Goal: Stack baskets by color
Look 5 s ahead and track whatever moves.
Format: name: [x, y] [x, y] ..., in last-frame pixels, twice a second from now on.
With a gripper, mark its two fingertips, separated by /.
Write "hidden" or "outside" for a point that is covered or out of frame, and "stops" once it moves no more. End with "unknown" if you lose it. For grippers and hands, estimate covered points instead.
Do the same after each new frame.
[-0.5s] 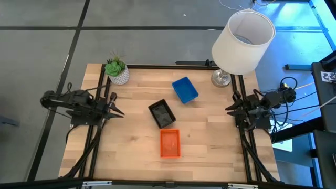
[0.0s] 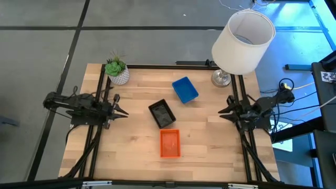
robot's right gripper: [220, 116]/[219, 113] [216, 126]/[214, 122] [217, 132]/[215, 129] [219, 140]/[217, 137] [221, 143]/[218, 140] stops

